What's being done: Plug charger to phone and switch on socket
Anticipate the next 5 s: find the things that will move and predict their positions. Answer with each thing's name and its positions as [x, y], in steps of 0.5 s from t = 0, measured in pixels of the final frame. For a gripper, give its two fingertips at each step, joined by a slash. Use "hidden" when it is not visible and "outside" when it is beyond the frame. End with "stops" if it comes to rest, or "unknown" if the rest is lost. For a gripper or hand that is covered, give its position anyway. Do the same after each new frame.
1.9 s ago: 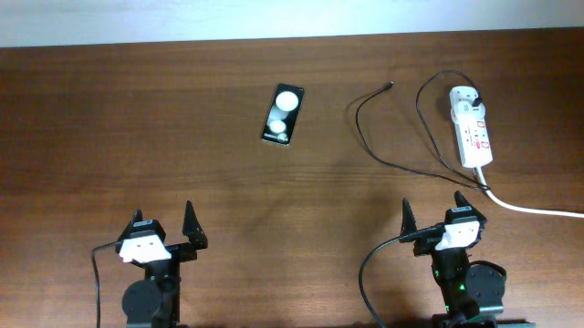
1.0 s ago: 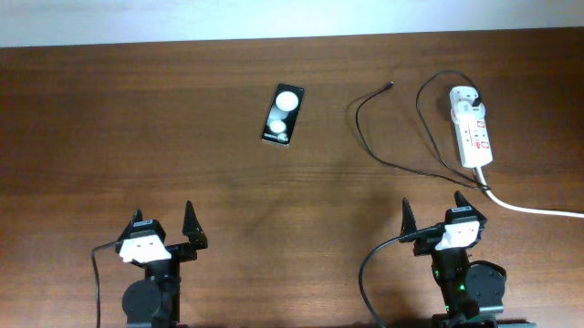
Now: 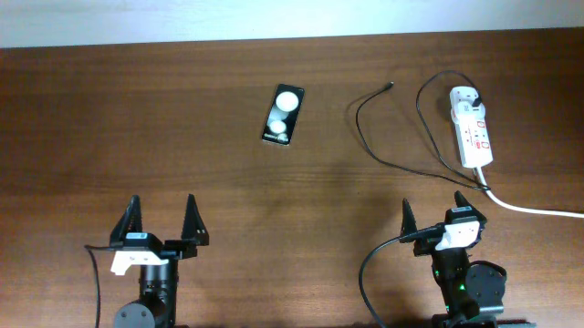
black Galaxy phone: [283, 114] [283, 114] [283, 114] [283, 114] [283, 114] [283, 114] [283, 114] [283, 114] [283, 118] [276, 132] [272, 142]
robot's left gripper: [137, 197]/[188, 195] [136, 122]/[192, 125] [239, 34]/[288, 50] [256, 59]/[299, 72] [268, 94]/[303, 103] [273, 104]/[307, 114] [274, 101]/[306, 112] [272, 104]/[305, 116] [273, 109]/[301, 119] [269, 119]/[294, 128] [262, 134]/[288, 143]

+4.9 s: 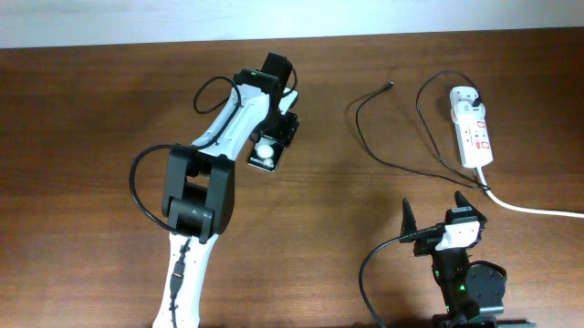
black Galaxy phone: [272, 141] [271, 143] [268, 148] [265, 133] [252, 116] [236, 97] [255, 134] [282, 185] [307, 181] [303, 162] [297, 153]
robot's left gripper: [264, 131]/[289, 140] [256, 137]/[289, 150] [259, 141]/[283, 151] [255, 124]/[282, 134] [242, 95]/[274, 107] [210, 86]/[250, 101] [240, 120]/[274, 127] [270, 185]/[297, 184] [311, 188]/[330, 177] [293, 167]/[299, 137] [295, 165]/[299, 134]

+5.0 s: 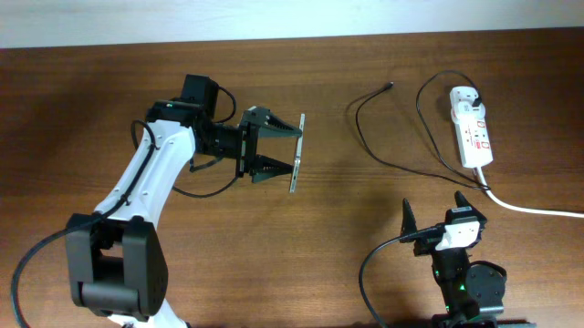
black Galaxy phone: [297, 153] [297, 155] [297, 156] [296, 157] [293, 154] [292, 154] [292, 154] [291, 155] [311, 173] [332, 191] [327, 200]
robot's left gripper: [295, 165]/[299, 134] [293, 167]/[299, 136] [292, 168]/[299, 138] [291, 169]/[299, 138] [286, 163]/[297, 136] [285, 163]/[296, 136] [286, 164]/[296, 135] [286, 164]/[296, 135] [281, 154]/[291, 120] [136, 281]/[190, 272] [266, 205]/[268, 180]
robot's right gripper: [406, 200]/[455, 193] [399, 201]/[445, 193] [386, 208]/[388, 216] [420, 182]/[456, 193] [274, 181]/[320, 172] [303, 176]/[353, 172] [279, 166]/[302, 164] [286, 156]/[297, 156] [310, 172]/[311, 172] [370, 205]/[370, 205] [330, 189]/[330, 189]

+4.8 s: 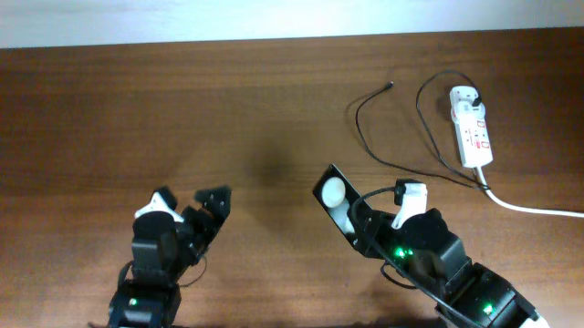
black Galaxy phone: [344, 202] [302, 196] [269, 190] [271, 188] [258, 186] [258, 174] [282, 182] [297, 189] stops
black charger cable: [422, 142] [422, 142] [422, 142] [422, 142] [422, 142] [422, 142] [422, 142] [422, 146] [420, 154] [408, 154] [407, 153]
robot's left gripper: [209, 222]/[225, 192] [273, 205]/[272, 179] [266, 180]/[265, 176] [275, 187]/[274, 184] [263, 191]/[263, 190] [259, 180]/[259, 180] [298, 187]/[298, 187] [298, 186]/[299, 185] stops
robot's right gripper: [353, 211]/[353, 212] [278, 190]/[278, 190] [280, 194]/[280, 194] [283, 192]/[283, 192] [287, 194]/[301, 202] [385, 227]/[414, 233] [379, 202]/[430, 212] [353, 122]/[384, 125] [359, 178]/[360, 178] [340, 130]/[369, 141] [340, 138]/[351, 143]

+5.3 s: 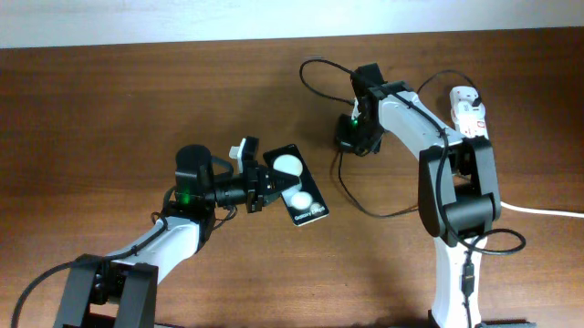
black Galaxy phone: [296, 185] [296, 187] [289, 179] [277, 171] stops
black charger cable: [409, 155] [417, 177] [412, 190] [397, 190] [394, 192] stops
robot's left gripper: [297, 181]/[297, 181] [298, 184]/[298, 184] [299, 176]/[299, 176] [279, 169]/[279, 169] stops
robot's right gripper: [342, 150]/[343, 150] [399, 218]/[399, 217] [344, 263]/[344, 263] [307, 252]/[307, 252] [298, 256]/[298, 256] [303, 258]/[303, 258] stops

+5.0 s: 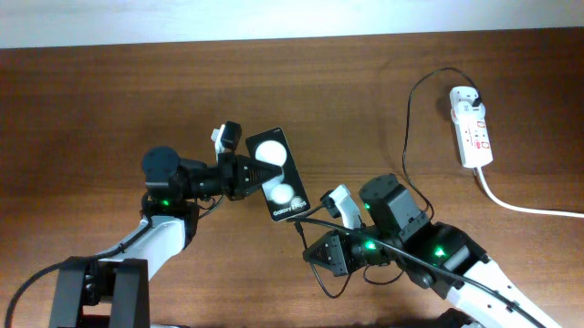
robot's right gripper: [306, 256]/[306, 256] [304, 253]/[304, 253] [306, 255]/[306, 255] [304, 254]/[305, 253] [303, 251]/[303, 251] [304, 254]/[304, 254] [306, 254]/[306, 254] [305, 253]/[306, 253] [305, 253]/[305, 253] [304, 252]/[304, 252] [300, 244]/[301, 244]

